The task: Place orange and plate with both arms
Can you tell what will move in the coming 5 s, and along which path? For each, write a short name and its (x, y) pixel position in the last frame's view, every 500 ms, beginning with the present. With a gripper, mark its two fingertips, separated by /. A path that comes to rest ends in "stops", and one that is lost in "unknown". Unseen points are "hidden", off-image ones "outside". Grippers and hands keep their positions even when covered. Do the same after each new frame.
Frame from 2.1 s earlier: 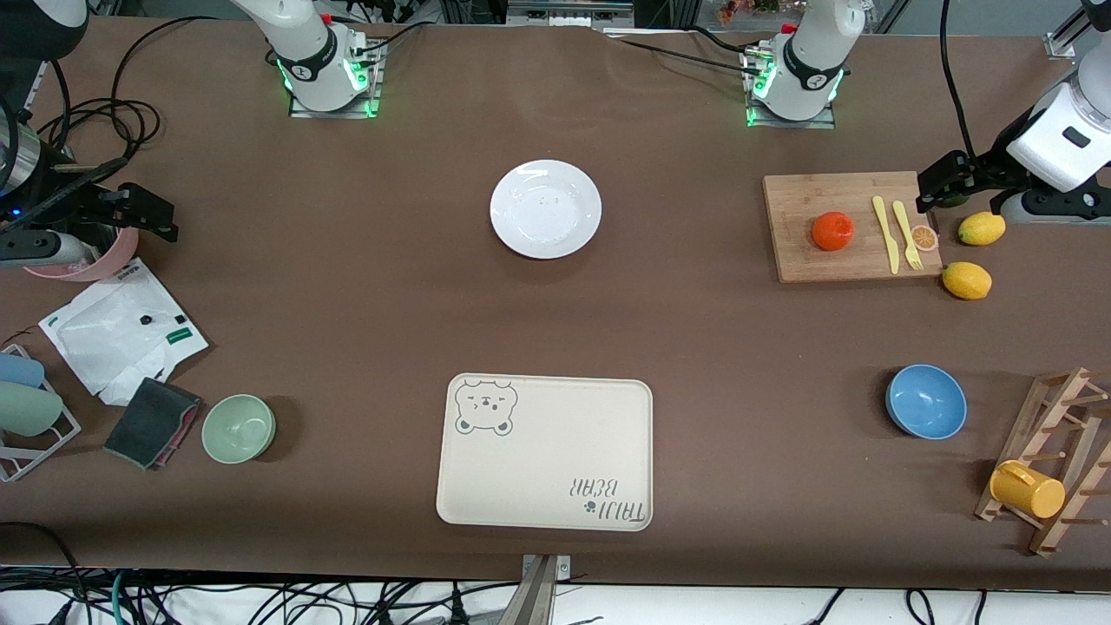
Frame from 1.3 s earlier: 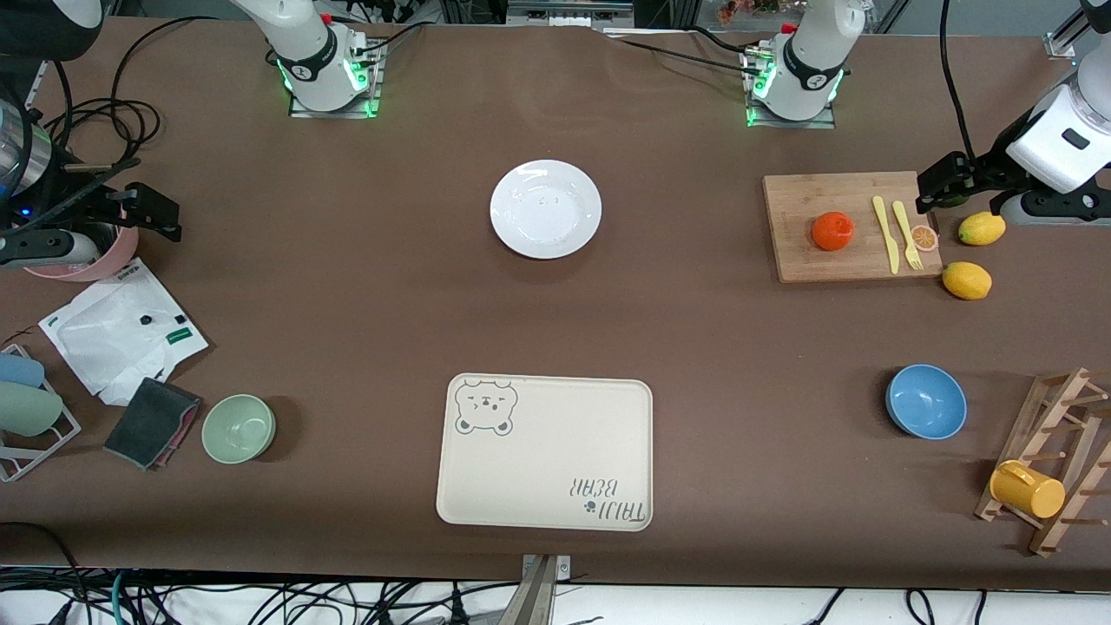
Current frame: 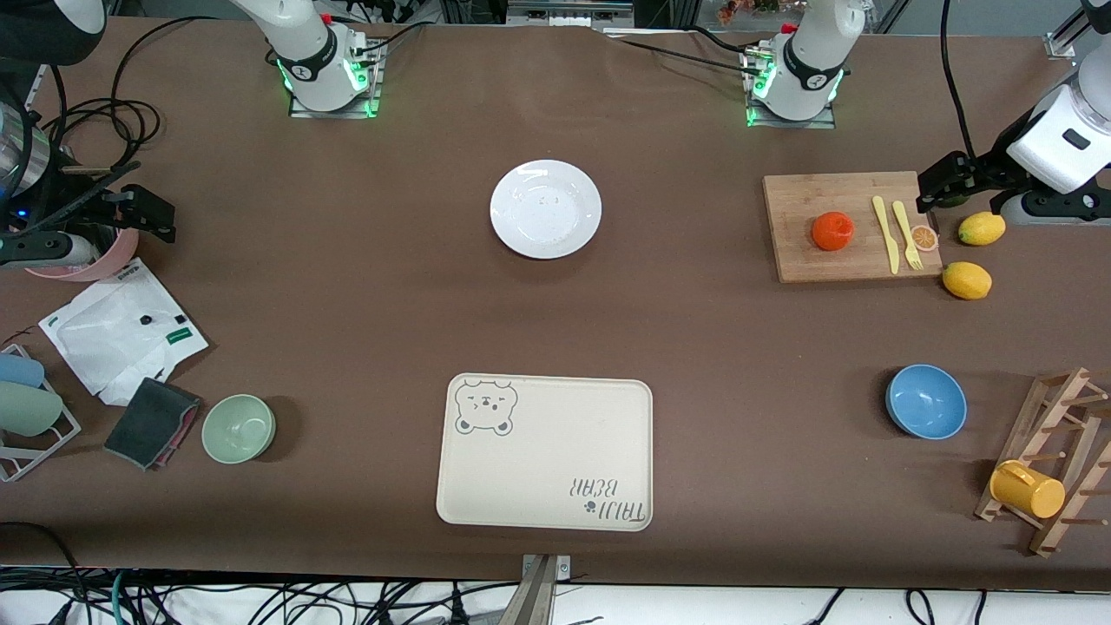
orange: (833, 231) (833, 231) (833, 231) (833, 231) (833, 231) (832, 231) (831, 232) (831, 233) hidden hidden (552, 196)
robot's left gripper: (920, 207)/(987, 209) (896, 227)/(958, 228) (867, 248)/(922, 248) (835, 237)/(882, 235) (819, 229)/(864, 230) (808, 229)/(851, 230) (810, 230)/(845, 231) (824, 236)/(863, 238) (724, 242)/(767, 246) (575, 208)/(615, 204) (529, 185)/(566, 181)

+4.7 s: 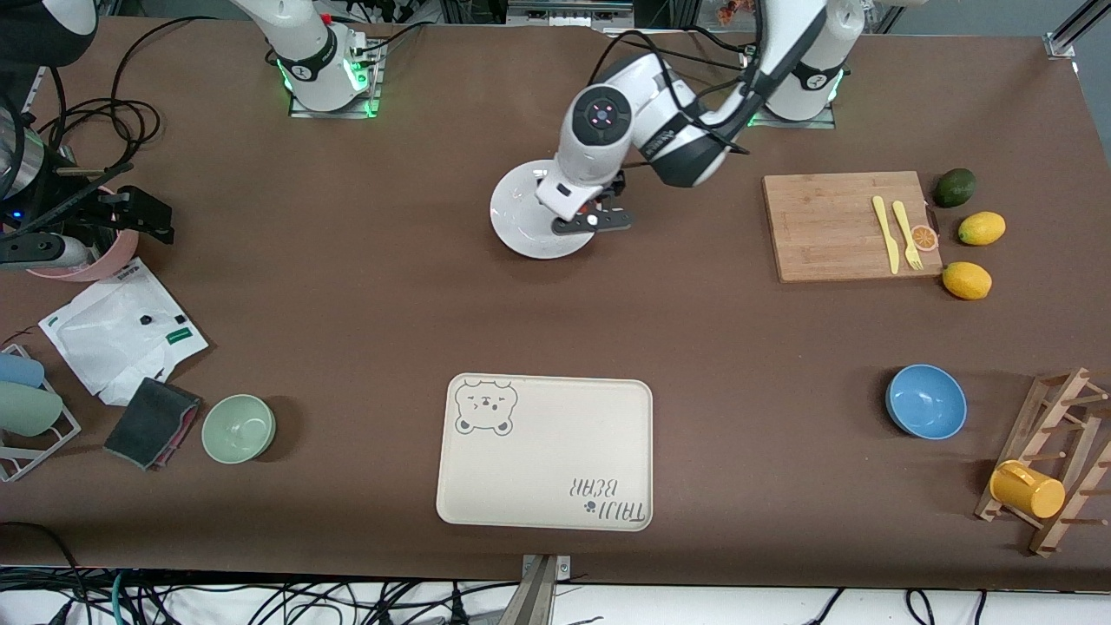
robot's left gripper: (555, 199)/(594, 195) (532, 191)/(568, 188) (523, 208)/(565, 203) (546, 228)/(592, 219) (630, 271)/(683, 269) (769, 301)/(827, 307) (871, 284)/(934, 290) (891, 266)/(957, 271) (914, 257)/(982, 260) (927, 220)/(996, 229) (910, 224)/(977, 233)
robot's right gripper: (96, 240)/(168, 238) (96, 240)/(168, 238) (96, 240)/(168, 238) (101, 240)/(173, 237) (158, 252)/(225, 240) (271, 267)/(324, 248) (365, 284)/(408, 266) (444, 283)/(479, 268) (450, 280)/(469, 263) (467, 249)/(480, 232) (480, 218)/(497, 198)

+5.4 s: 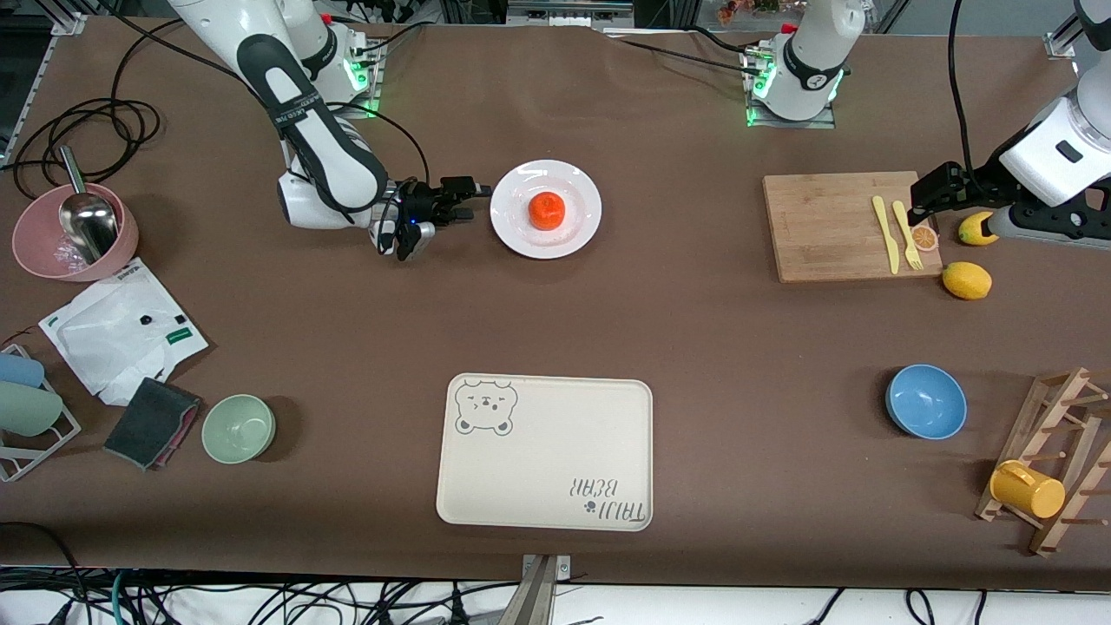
orange: (547, 210) (547, 210) (549, 210) (550, 210) (550, 210) (550, 202) (550, 180) (538, 186) (539, 204) (539, 240) (534, 285)
white plate: (545, 208) (545, 208) (547, 208) (549, 208) (549, 208) (550, 205) (550, 202) (550, 201) (550, 219) (549, 259) (543, 308)
robot's right gripper: (474, 212)/(491, 191) (482, 211)/(499, 191) (498, 205)/(510, 191) (501, 204)/(510, 192) (504, 201)/(509, 195) (505, 199)/(508, 196) (506, 198)/(507, 197) (506, 199)/(507, 197) (506, 207)/(506, 206) (513, 227)/(514, 226) (494, 288)/(495, 288)

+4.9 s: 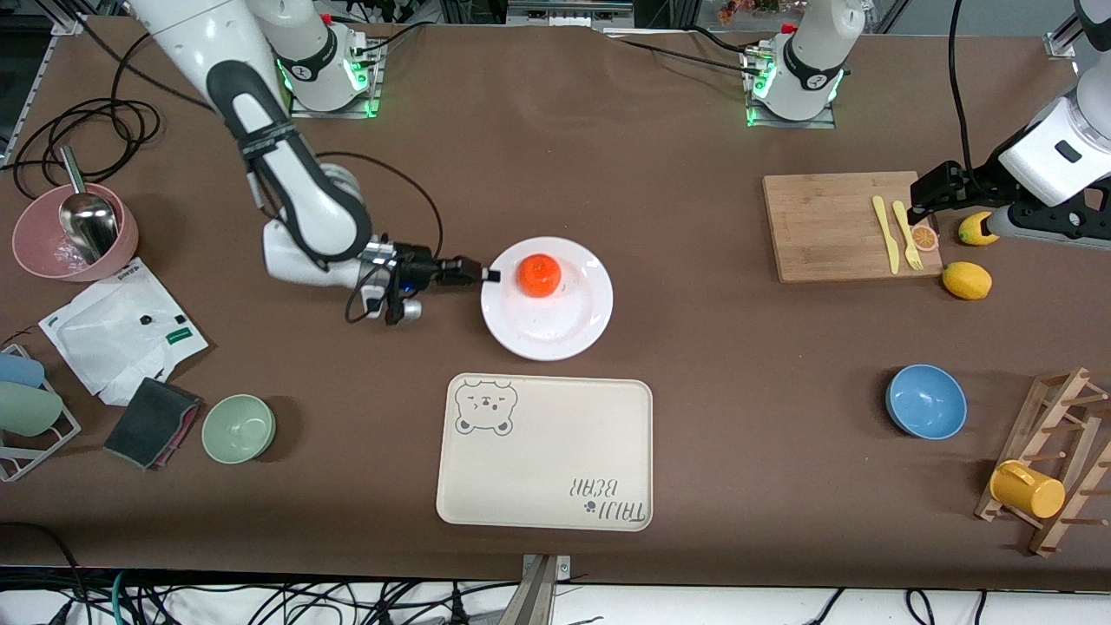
orange: (538, 276) (524, 345) (537, 381) (532, 405) stops
white plate: (547, 299) (532, 370) (543, 405) (537, 430) stops
robot's right gripper: (498, 279)/(499, 279) (478, 353)/(479, 353) (501, 378)/(502, 378) (494, 399)/(495, 399) (492, 405)/(493, 405) (487, 405)/(496, 408) (475, 396)/(495, 400) (441, 364)/(471, 357) (377, 306)/(417, 289) (293, 250)/(341, 229) (203, 216)/(266, 197)

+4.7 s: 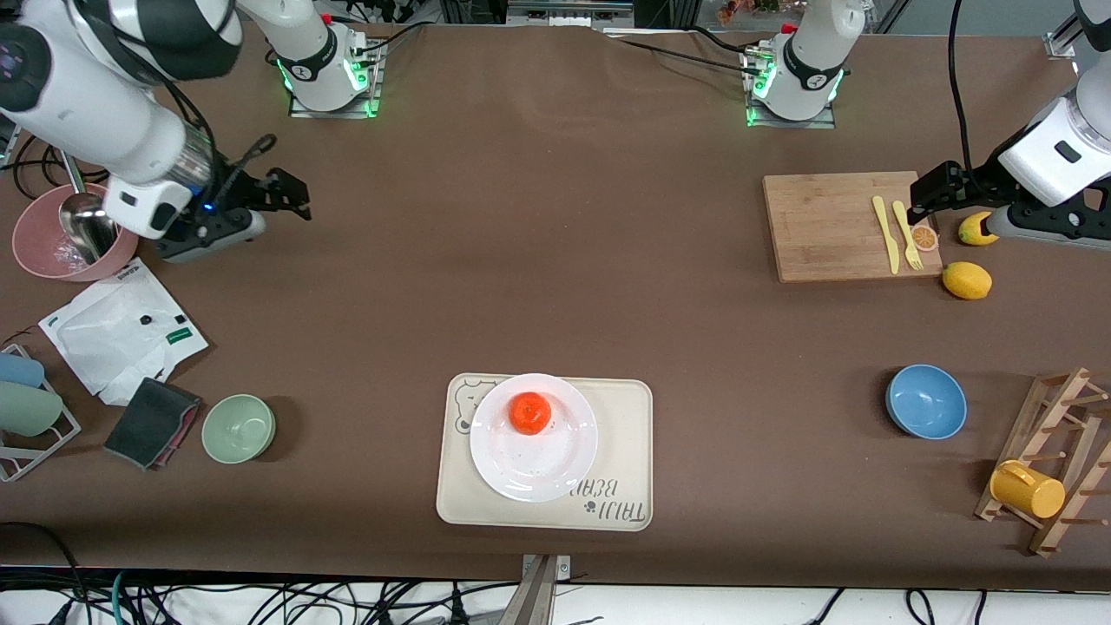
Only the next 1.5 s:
robot's right gripper: (253, 236)/(306, 216) (180, 210)/(247, 192) (158, 210)/(227, 195) (174, 207)/(240, 190)

